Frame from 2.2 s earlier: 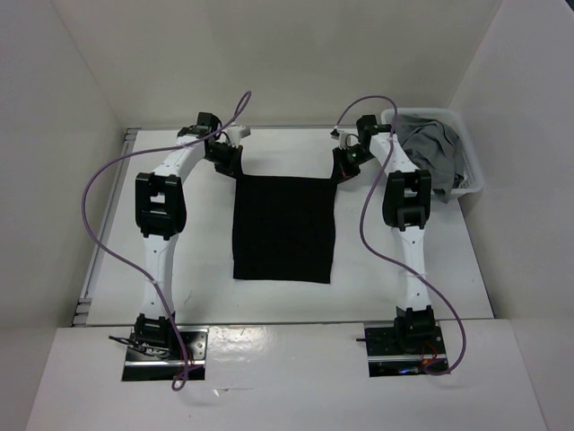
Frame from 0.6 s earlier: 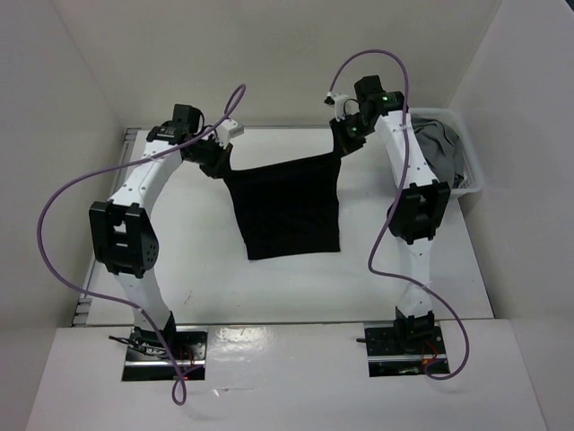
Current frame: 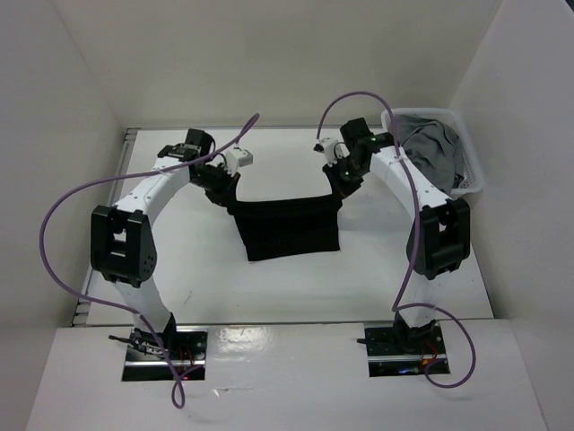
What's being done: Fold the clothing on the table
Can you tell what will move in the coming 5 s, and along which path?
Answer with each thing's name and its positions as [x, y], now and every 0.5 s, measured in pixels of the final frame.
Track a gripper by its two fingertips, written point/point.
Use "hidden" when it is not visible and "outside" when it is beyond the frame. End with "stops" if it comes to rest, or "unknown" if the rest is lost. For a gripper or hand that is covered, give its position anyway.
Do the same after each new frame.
black garment: [289, 226] [290, 228] [291, 225] [292, 218] [292, 213] [293, 219] [296, 226] stops
robot's left gripper: [237, 207]/[237, 207] [243, 219]/[243, 219] [241, 204]/[241, 204] [242, 184]/[242, 184] [243, 183]/[243, 183] [239, 200]/[239, 200] [235, 210]/[241, 217] [235, 220]/[240, 225] [234, 229]/[237, 233] [216, 221]/[220, 224] [152, 210]/[181, 215]
robot's right gripper: [335, 200]/[335, 200] [340, 202]/[340, 202] [338, 179]/[338, 179] [336, 162]/[336, 162] [339, 171]/[339, 171] [339, 178]/[339, 178] [337, 198]/[337, 198] [331, 221]/[336, 213] [338, 256]/[342, 246] [337, 262]/[342, 246] [287, 235]/[296, 213]

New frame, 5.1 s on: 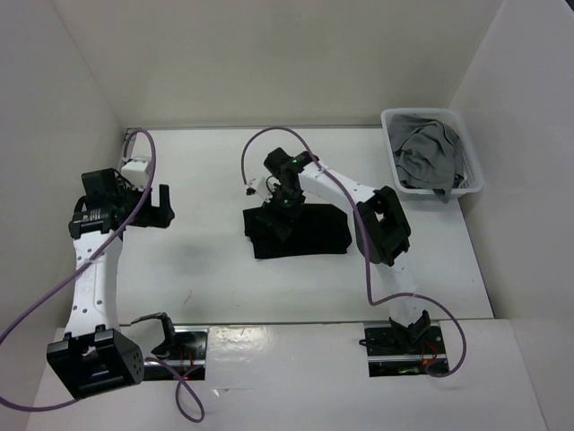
robot's left gripper: [143, 210]/[173, 214] [142, 213]/[172, 215] [145, 213]/[174, 216] [147, 213]/[175, 216] [149, 213]/[177, 217] [150, 213]/[178, 217] [151, 215]/[179, 218] [152, 215]/[180, 219] [154, 216]/[181, 221] [157, 217]/[183, 222] [204, 220]/[222, 229]
robot's right gripper: [281, 239]/[291, 218] [272, 234]/[280, 214] [274, 246]/[280, 228] [273, 257]/[278, 239] [280, 277]/[282, 258] [298, 248]/[305, 223] [310, 243]/[321, 221] [315, 256]/[325, 235] [320, 270]/[329, 250] [324, 279]/[334, 259] [324, 238]/[342, 221]

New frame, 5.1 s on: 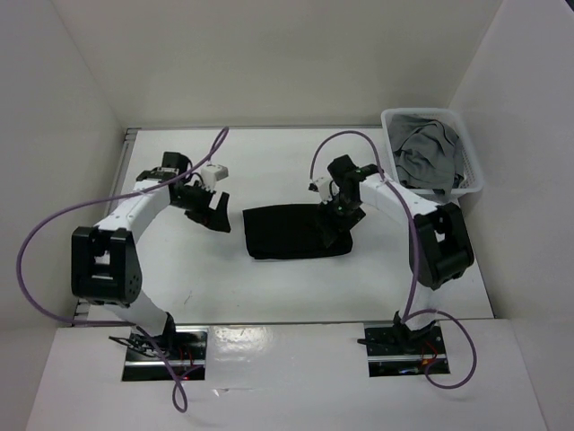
black garment: [298, 232] [298, 232] [298, 229] [297, 221] stops
robot's left gripper: [212, 220]/[230, 230] [249, 214]/[264, 226] [256, 232]/[271, 243] [257, 232]/[271, 243] [251, 229]/[265, 239] [224, 216]/[240, 221] [228, 224]/[240, 227] [231, 220]/[241, 224] [233, 219]/[241, 222] [239, 219]/[246, 222] [245, 222]/[245, 222]
robot's right gripper: [326, 245]/[345, 230] [324, 242]/[346, 230] [326, 238]/[348, 226] [327, 220]/[350, 208] [325, 215]/[347, 201] [326, 202]/[349, 188] [330, 210]/[352, 198] [331, 211]/[353, 199] [332, 210]/[354, 198] stops

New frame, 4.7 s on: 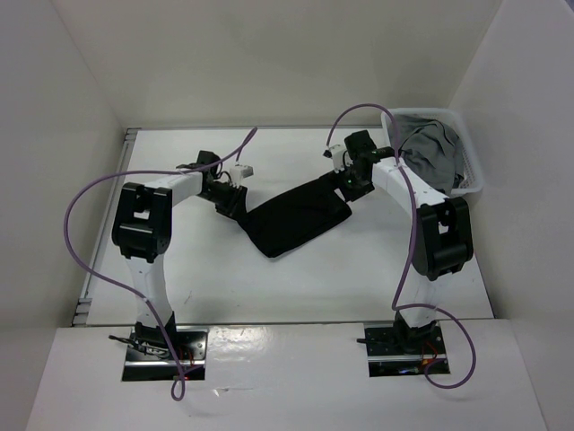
black garment: [295, 217] [295, 217] [295, 217] [296, 218] [296, 218] [296, 218] [296, 218] [296, 218] [297, 216] [291, 219] [284, 224]
robot's right gripper: [331, 210]/[353, 199] [337, 198]/[356, 192] [335, 197]/[350, 194] [334, 197]/[344, 195] [333, 197]/[339, 196] [329, 198]/[334, 197] [331, 199]/[331, 199] [333, 199]/[333, 199] [332, 194]/[332, 194] [312, 192]/[312, 192] [293, 201]/[293, 201]

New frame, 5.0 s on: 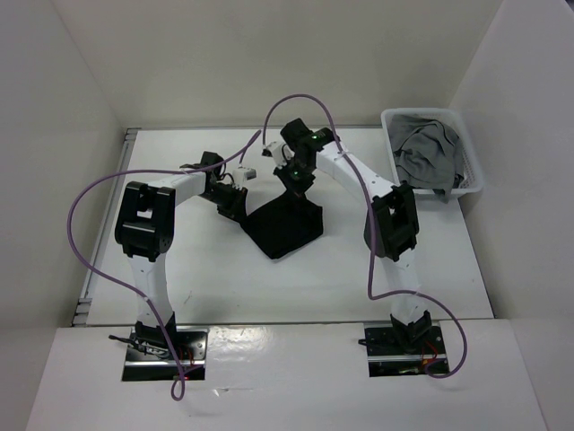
black garment: [283, 224] [279, 225] [278, 228] [277, 228] [276, 228] stops
robot's left gripper: [247, 224]/[247, 224] [247, 224]/[247, 224] [246, 224]/[247, 225] [247, 224]/[247, 225] [247, 224]/[247, 225] [246, 225]/[247, 225] [204, 198]/[220, 204] [236, 191]/[247, 199] [258, 203]/[264, 211] [261, 227]/[265, 228] [252, 238]/[255, 233]
robot's right gripper: [293, 201]/[293, 201] [278, 199]/[278, 199] [271, 211]/[271, 211] [271, 231]/[271, 231] [262, 223]/[262, 223] [256, 232]/[261, 224] [271, 230]/[281, 210] [320, 229]/[338, 211] [337, 230]/[360, 215] [341, 232]/[363, 217] [340, 233]/[363, 219]

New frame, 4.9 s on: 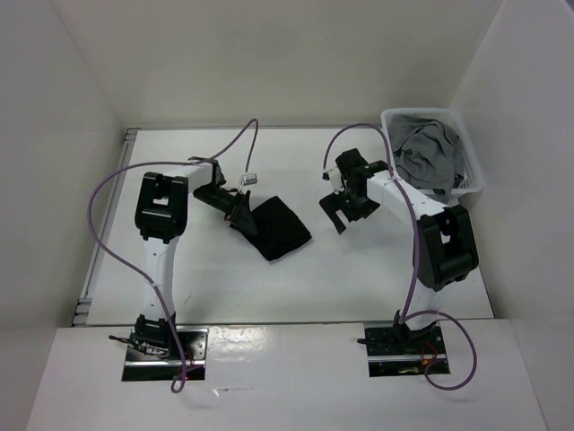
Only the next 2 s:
robot's left gripper: [254, 235]/[257, 233] [251, 231]/[255, 228] [188, 180]/[208, 194] [125, 214]/[154, 209] [116, 211]/[146, 205]
robot's right gripper: [340, 232]/[363, 218] [342, 232]/[365, 217] [386, 206]/[416, 201] [412, 207]/[443, 212] [413, 213]/[444, 217]

